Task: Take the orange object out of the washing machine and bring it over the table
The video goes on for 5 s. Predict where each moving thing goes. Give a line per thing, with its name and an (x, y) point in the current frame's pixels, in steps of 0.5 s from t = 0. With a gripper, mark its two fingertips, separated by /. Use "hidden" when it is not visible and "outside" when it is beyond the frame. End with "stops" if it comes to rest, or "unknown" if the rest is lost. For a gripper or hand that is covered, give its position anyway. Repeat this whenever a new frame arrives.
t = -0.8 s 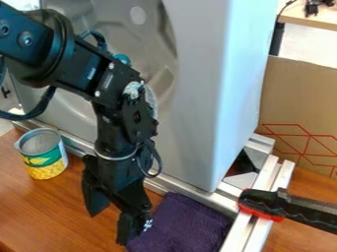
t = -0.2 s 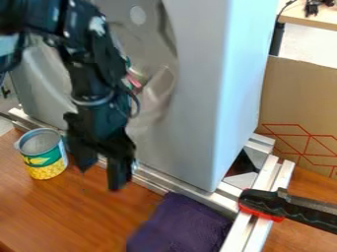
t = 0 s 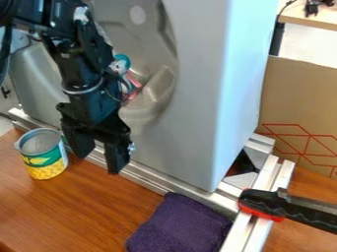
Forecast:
orange salmon sushi toy: hidden hidden (108, 94) (108, 94) (108, 94) (108, 94) (108, 94) (108, 94) (107, 95) (99, 102) (80, 135)
black robot gripper: (82, 158)/(113, 174) (86, 140)/(121, 147) (85, 127)/(122, 128) (90, 124)/(126, 121) (76, 113)/(112, 110) (79, 112)/(115, 110) (84, 114)/(118, 111) (89, 115)/(122, 112) (92, 116)/(121, 112) (90, 122)/(113, 120) (70, 154)/(94, 153)

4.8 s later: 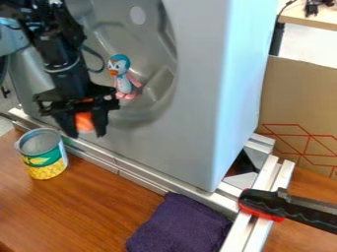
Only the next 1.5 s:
orange salmon sushi toy: (85, 116) (73, 162) (61, 208) (52, 244)
black robot gripper: (75, 138)/(100, 136) (62, 179)/(86, 178) (50, 219)/(71, 219) (40, 250)/(60, 250)

